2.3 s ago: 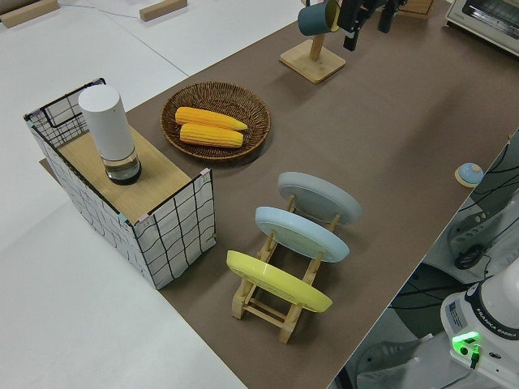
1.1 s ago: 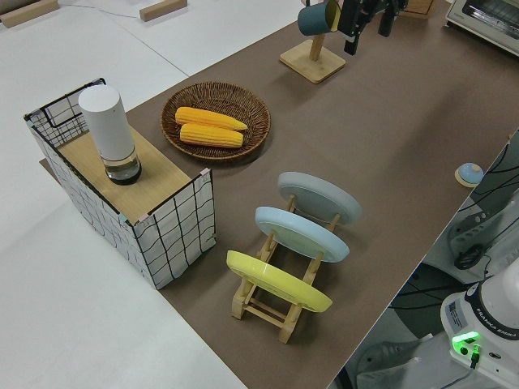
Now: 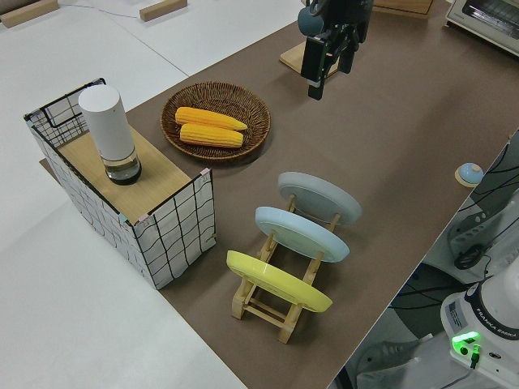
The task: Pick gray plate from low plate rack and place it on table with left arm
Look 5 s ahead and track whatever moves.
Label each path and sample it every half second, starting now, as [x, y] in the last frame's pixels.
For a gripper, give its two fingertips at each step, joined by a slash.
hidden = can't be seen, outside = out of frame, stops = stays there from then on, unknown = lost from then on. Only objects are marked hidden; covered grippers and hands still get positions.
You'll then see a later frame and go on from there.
gray plate: [320, 199] [320, 199] [320, 199] [320, 199] [320, 199] [321, 198] [321, 195] [322, 193] [321, 179] [337, 157] [359, 132]
black robot gripper: [315, 97]/[344, 71] [313, 125]/[341, 98] [312, 150]/[338, 122] [310, 171]/[335, 144] [308, 192]/[333, 166] [309, 202]/[330, 179] [313, 198]/[326, 182] [316, 194]/[323, 185] [317, 179]/[322, 172] [332, 158]/[337, 151] [353, 135]/[357, 128]

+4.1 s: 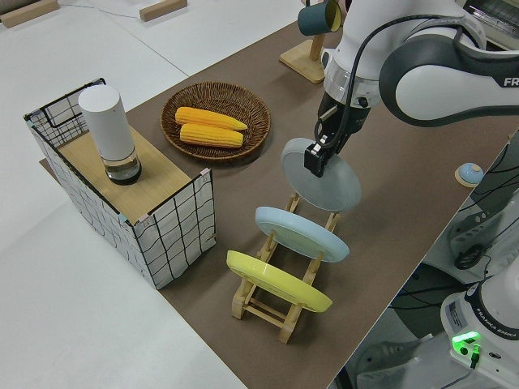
gray plate: [321, 175] [343, 150] [365, 126] [383, 106] hidden hidden hidden hidden hidden [387, 158] [382, 166]
black robot gripper: [317, 175]/[322, 168] [338, 152]/[342, 145] [358, 129]/[362, 121] [375, 113]/[379, 105] [374, 124]/[378, 117] [374, 135]/[378, 128] [373, 143]/[377, 136] [373, 147]/[377, 140] [373, 154]/[377, 147] [372, 161]/[376, 155] [369, 168]/[373, 162]

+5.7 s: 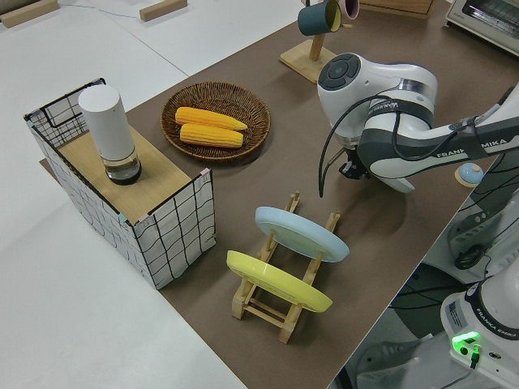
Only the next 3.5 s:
gray plate: [380, 169] [377, 172] [373, 175] stops
black robot gripper: [361, 177]/[379, 157] [349, 167]/[373, 144] [338, 156]/[367, 131] [331, 138]/[364, 112] [342, 91]/[376, 68] [351, 54]/[387, 34] [355, 55]/[389, 39] [351, 55]/[384, 40]

